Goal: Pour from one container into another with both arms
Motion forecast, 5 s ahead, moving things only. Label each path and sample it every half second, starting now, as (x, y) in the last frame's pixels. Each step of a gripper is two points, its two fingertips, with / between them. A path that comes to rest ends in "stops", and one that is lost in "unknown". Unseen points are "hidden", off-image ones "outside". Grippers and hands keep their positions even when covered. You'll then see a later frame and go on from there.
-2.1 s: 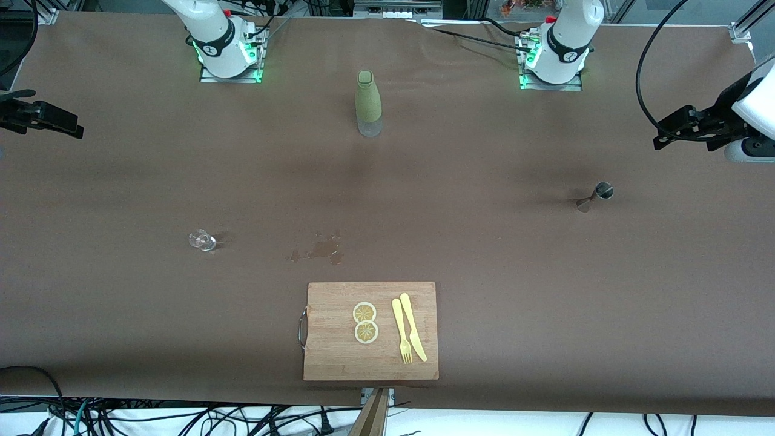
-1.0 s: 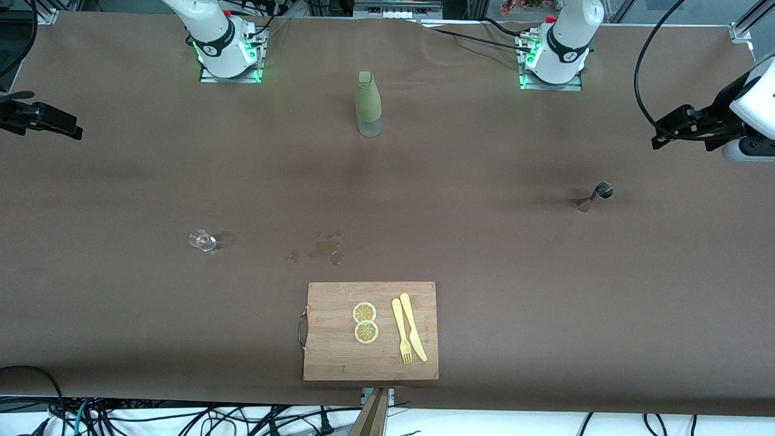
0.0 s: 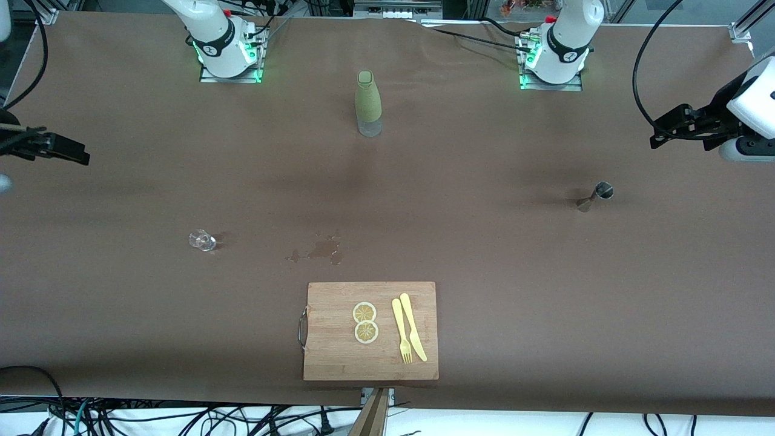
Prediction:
robot's right gripper: (35, 155)/(84, 159) (57, 165)/(103, 168) (64, 166)/(110, 170) (64, 166)/(110, 169) (66, 167)/(111, 171) (68, 169)/(113, 172) (65, 173)/(109, 173) (66, 174)/(109, 173) (65, 174)/(108, 173) (67, 178)/(110, 174) (73, 187)/(114, 181)

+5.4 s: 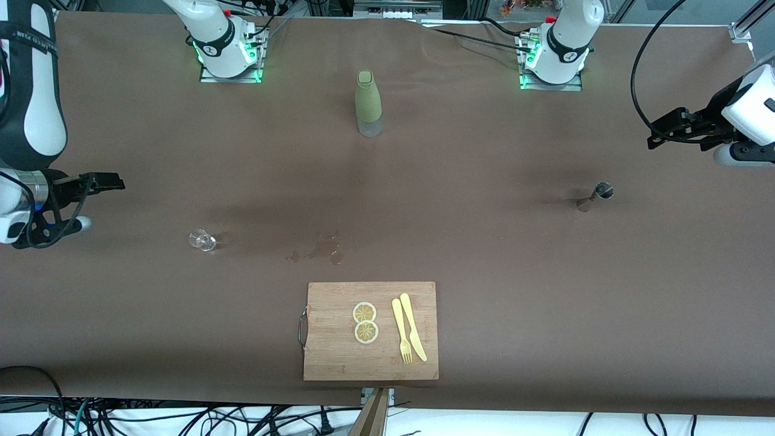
robot's left gripper: (651, 141)/(700, 142) (659, 151)/(705, 152) (689, 169)/(728, 178) (685, 177)/(712, 197) (664, 189)/(677, 217) (638, 198)/(643, 230) (616, 201)/(619, 233) (605, 197)/(607, 227) (592, 196)/(592, 221) (588, 198)/(587, 216) (584, 200)/(583, 212)
robot's right gripper: (82, 197)/(120, 185) (89, 205)/(122, 189) (101, 227)/(127, 204) (115, 241)/(136, 216) (129, 252)/(147, 224) (154, 256)/(168, 226) (171, 252)/(180, 221) (175, 253)/(184, 222) (183, 256)/(192, 225) (188, 252)/(196, 221) (194, 246)/(200, 215)

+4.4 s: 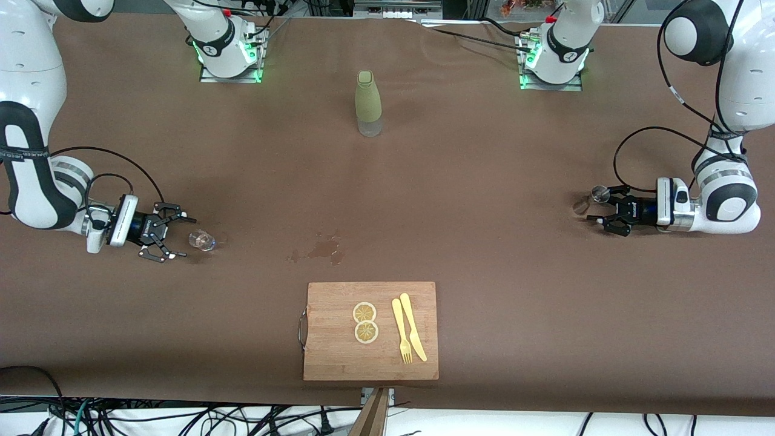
small clear glass: (203, 241) (203, 241) (203, 241) (203, 241) (203, 241) (203, 241) (204, 239) (207, 234) (208, 236) (209, 239) (219, 251)
metal jigger: (591, 201) (590, 203) (590, 203) (591, 202) (602, 202) (588, 208) (546, 219) (500, 228) (453, 230) (403, 230) (355, 221)
robot's left gripper: (588, 198)/(587, 217) (585, 199)/(584, 213) (582, 202)/(582, 209) (583, 201)/(582, 207) (594, 201)/(594, 207) (580, 206)/(579, 213) (539, 218)/(538, 225) (497, 226)/(496, 233) (447, 232)/(446, 239) (401, 228)/(401, 236) (354, 215)/(355, 223)
robot's right gripper: (188, 254)/(196, 222) (192, 247)/(199, 216) (195, 248)/(202, 218) (202, 248)/(210, 218) (204, 249)/(213, 219) (208, 251)/(217, 221) (212, 250)/(220, 223) (222, 245)/(227, 228) (227, 242)/(229, 232) (230, 248)/(232, 238) (239, 260)/(241, 252)

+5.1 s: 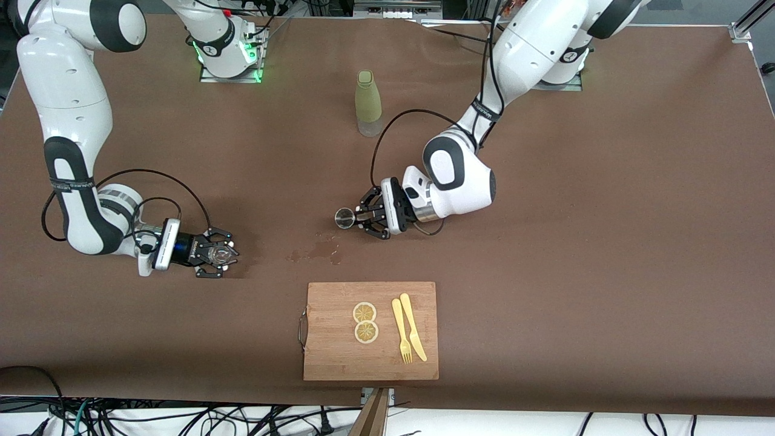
small clear glass: (222, 254) (232, 265) (245, 268) (257, 265) (262, 259) (266, 255) (270, 249) (274, 245) (278, 243) (281, 241) (283, 240)
metal jigger: (346, 219) (326, 225) (315, 227) (309, 231) stops
robot's left gripper: (349, 216)/(351, 224) (330, 221)/(333, 229) (320, 221)/(322, 228) (314, 226)/(317, 233) stops
robot's right gripper: (242, 262)/(244, 254) (252, 271)/(253, 265) (268, 275)/(269, 269) (278, 268)/(279, 263) (280, 263)/(281, 257) (284, 258)/(285, 252) (288, 251)/(288, 245) (290, 247)/(291, 241) (293, 245)/(293, 239) stops

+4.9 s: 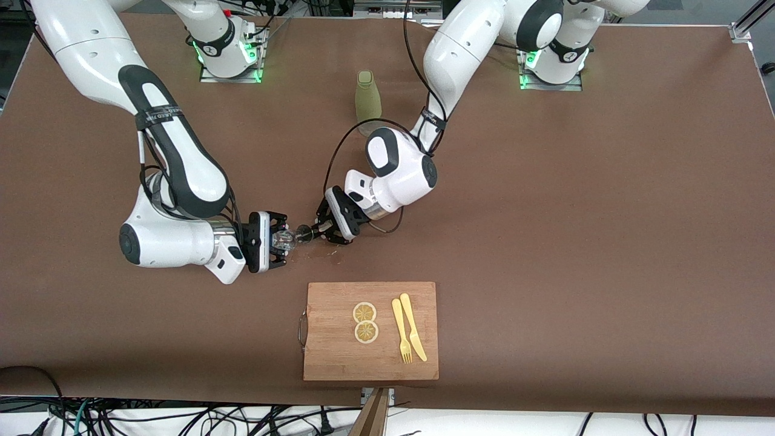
small clear glass: (283, 240) (284, 240) (292, 237) (283, 240) (275, 242) (256, 247) (233, 247) (222, 241) (216, 237) (210, 233) (208, 231)
metal jigger: (304, 233) (304, 233) (304, 233) (305, 235) (307, 237) (321, 255) (367, 269) (427, 258) (489, 236) (551, 214) (580, 208)
robot's left gripper: (311, 229)/(314, 236) (311, 229)/(314, 236) (311, 229)/(314, 236) (311, 229)/(314, 236) (311, 229)/(314, 236) (326, 253)/(329, 260) (356, 265)/(358, 273) (432, 251)/(431, 260) (517, 223)/(514, 231) (560, 204)/(557, 211) (575, 204)/(572, 210)
robot's right gripper: (295, 242)/(295, 236) (294, 241)/(294, 235) (296, 239)/(296, 233) (295, 239)/(296, 234) (289, 243)/(289, 237) (276, 252)/(276, 246) (254, 249)/(254, 243) (240, 244)/(240, 239) (231, 239)/(232, 233) stops

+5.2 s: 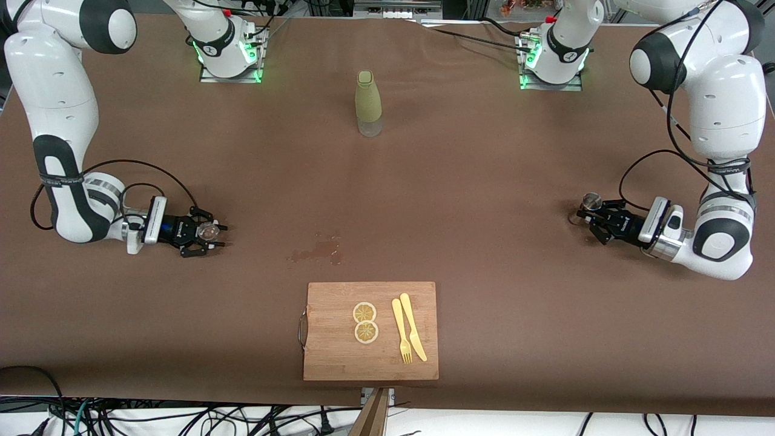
metal jigger: (585, 208) (604, 210) stops
robot's left gripper: (580, 205)/(577, 211) (600, 207)/(597, 213) (598, 207)/(596, 213) (599, 206)/(595, 218) (607, 202)/(597, 228) (634, 218)/(628, 246) (690, 230)/(685, 259) (729, 219)/(725, 255) (751, 195)/(765, 240) (724, 166)/(764, 204) (689, 150)/(736, 172)
robot's right gripper: (226, 243)/(228, 229) (216, 249)/(221, 223) (199, 249)/(206, 220) (178, 246)/(185, 216) (139, 253)/(147, 219) (121, 253)/(133, 220) (123, 231)/(146, 209) (110, 188)/(149, 181) (63, 153)/(110, 148) (33, 133)/(85, 130) (42, 133)/(94, 130)

